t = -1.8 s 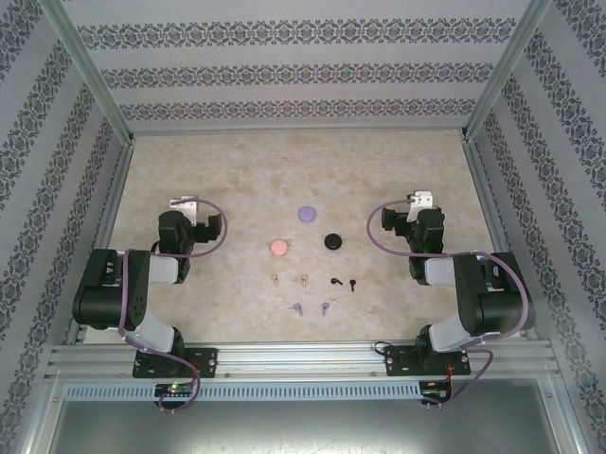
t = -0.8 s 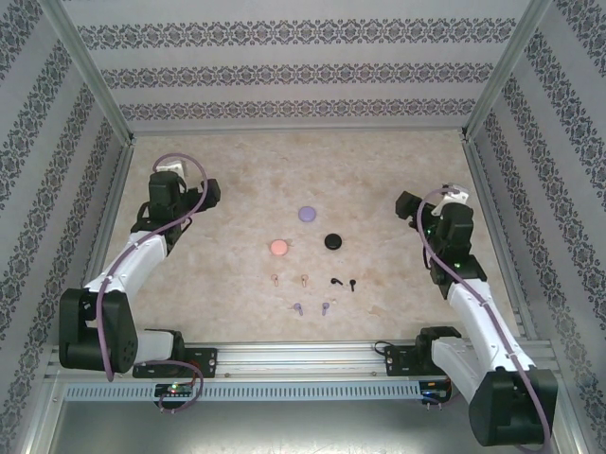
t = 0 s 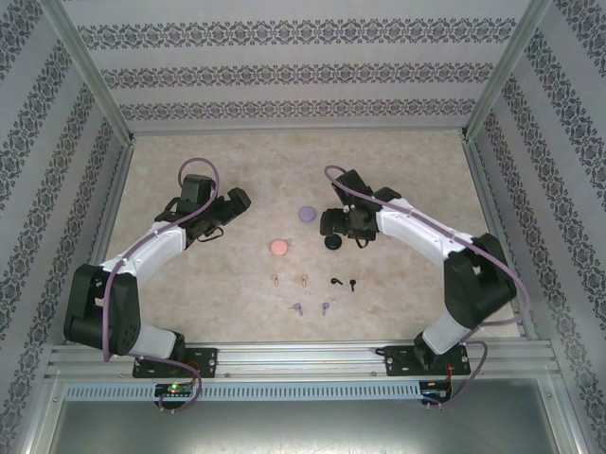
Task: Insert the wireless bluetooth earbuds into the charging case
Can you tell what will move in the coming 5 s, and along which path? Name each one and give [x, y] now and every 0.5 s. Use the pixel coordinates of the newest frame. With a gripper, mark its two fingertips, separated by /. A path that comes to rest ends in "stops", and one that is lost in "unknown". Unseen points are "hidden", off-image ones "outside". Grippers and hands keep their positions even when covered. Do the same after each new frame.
black round charging case: [332, 241] [332, 241] [333, 242] [333, 242] [336, 222] [340, 197] [339, 188] stops
robot's left gripper: [221, 219]/[245, 202] [223, 211]/[247, 194] [223, 209]/[247, 192] [223, 210]/[247, 192] [228, 211]/[252, 194] [262, 195]/[283, 182] [301, 200]/[320, 195] [321, 191]/[333, 188] [330, 188]/[339, 186] [337, 186]/[341, 185] [337, 185]/[340, 185]
robot's right gripper: [329, 229]/[357, 233] [325, 238]/[350, 236] [325, 240]/[347, 237] [323, 244]/[343, 241] [325, 243]/[340, 241] [334, 196]/[346, 203] [336, 177]/[341, 190] [338, 179]/[341, 192] [337, 178]/[340, 192] [338, 177]/[341, 191] [338, 170]/[341, 193]

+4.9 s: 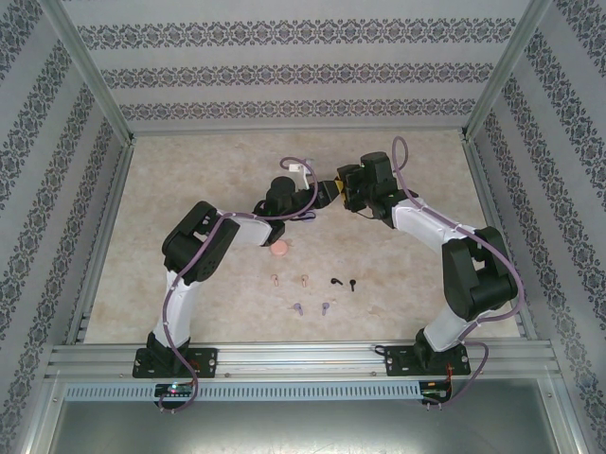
robot's left gripper: [338, 185]/[341, 185] [333, 191]/[335, 190] [333, 186]/[335, 186] [333, 190]/[335, 190] [334, 189]/[336, 189] [339, 187]/[341, 187] [342, 189]/[344, 189] [343, 188]/[344, 188] [343, 187]/[345, 187] [332, 176]/[345, 176] [326, 171]/[338, 181]
robot's right gripper: [339, 175]/[342, 192] [368, 161]/[375, 183] [348, 184]/[361, 192] [343, 190]/[354, 196] [352, 200]/[363, 207] [350, 195]/[359, 200] [350, 194]/[356, 198] [350, 191]/[353, 193] [351, 190]/[351, 190] [355, 187]/[355, 187] [356, 187]/[356, 186]

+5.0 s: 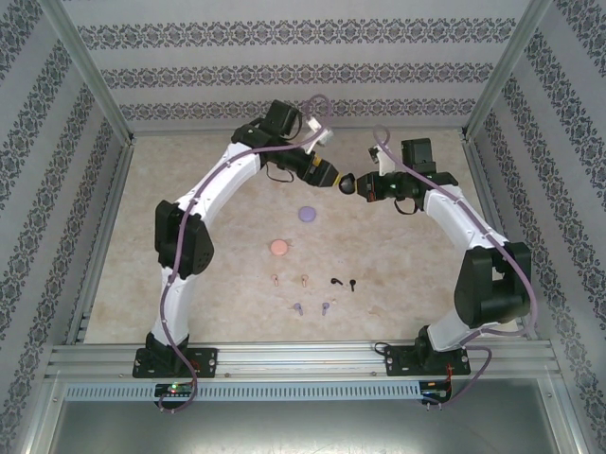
black round charging case: [347, 184] [343, 187] [339, 191] [338, 192] [338, 192] [338, 191] [335, 190] [321, 182] [305, 175] [306, 163] [304, 154]
robot's left gripper: [326, 170]/[338, 180] [324, 192]/[333, 199] [329, 194]/[336, 200] [332, 199]/[338, 203] [333, 197]/[339, 201] [336, 197]/[339, 200] [336, 196]/[337, 197] [320, 189]/[323, 190] [306, 178]/[310, 182] [310, 168]/[314, 173] [306, 157]/[310, 161]
robot's right gripper: [356, 186]/[356, 186] [346, 195]/[347, 195] [344, 194]/[344, 194] [343, 194]/[343, 194] [343, 194]/[343, 194] [343, 194]/[343, 194] [344, 191]/[355, 189] [364, 206]/[383, 208] [346, 251]/[366, 251] [345, 260]/[364, 260] [337, 257]/[355, 254]

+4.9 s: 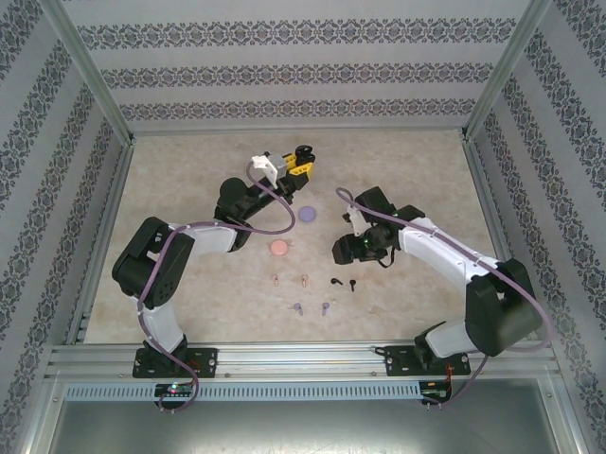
robot's right gripper: [338, 258]/[357, 256] [331, 248]/[349, 245] [330, 273]/[345, 267] [331, 284]/[343, 277] [332, 286]/[342, 280] [332, 285]/[342, 279] [332, 285]/[341, 279] [334, 284]/[341, 279] [331, 276]/[336, 273] [345, 234]/[350, 233] [348, 155]/[355, 153]

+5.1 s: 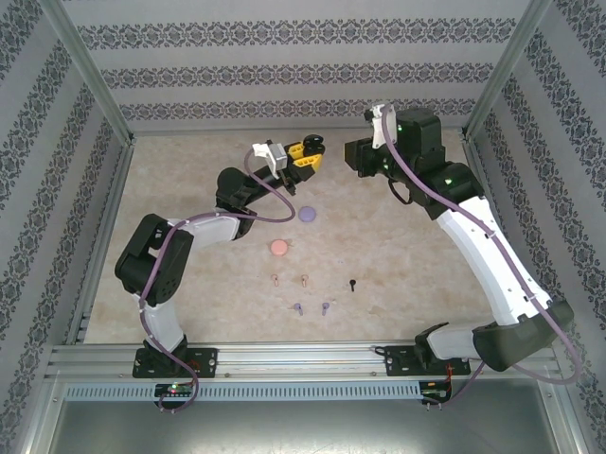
black round charging case: [313, 146] [323, 148] [324, 149] [324, 149] [324, 149] [326, 150] [326, 150] [321, 155] stops
robot's left gripper: [316, 149]/[319, 154] [327, 151]/[330, 157] [328, 152]/[330, 158] [328, 152]/[330, 158] [328, 153]/[331, 158] [329, 154]/[332, 160] [328, 154]/[331, 159] [323, 158]/[326, 163] stops
robot's right gripper: [347, 148]/[353, 146] [335, 135]/[342, 132] [321, 146]/[326, 144] [321, 150]/[326, 148] [318, 153]/[323, 151] [317, 150]/[340, 144] [360, 162]/[383, 168] [350, 260]/[369, 263] [347, 274]/[361, 276] [349, 279]/[362, 280] [349, 279]/[361, 281]

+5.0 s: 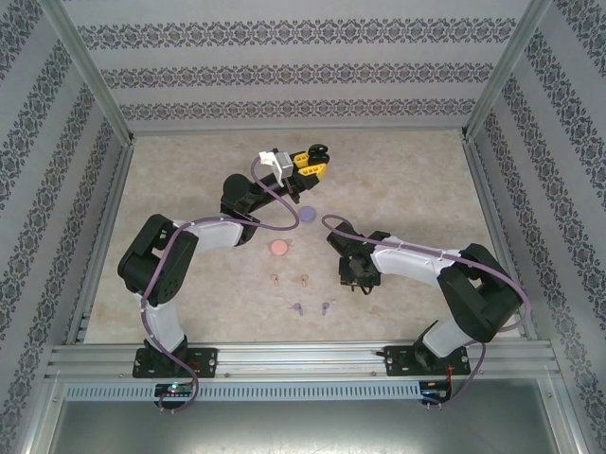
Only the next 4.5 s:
black round charging case: [318, 154] [318, 154] [318, 154] [318, 154] [319, 151] [322, 149] [328, 148] stops
black earbud: [314, 160] [314, 160] [314, 160] [314, 160] [315, 157] [319, 154] [324, 153] stops
robot's left gripper: [320, 158]/[323, 163] [320, 158]/[323, 163] [320, 158]/[323, 163] [320, 158]/[323, 163] [320, 156]/[323, 161] [324, 154]/[327, 160] [332, 152]/[335, 158] stops
robot's right gripper: [349, 279]/[361, 281] [348, 281]/[359, 282] [349, 281]/[356, 281] [351, 281]/[355, 281] [367, 242]/[371, 243] [376, 159]/[381, 161] [358, 130]/[363, 131] [343, 132]/[348, 133] [338, 138]/[343, 138] [338, 139]/[342, 140]

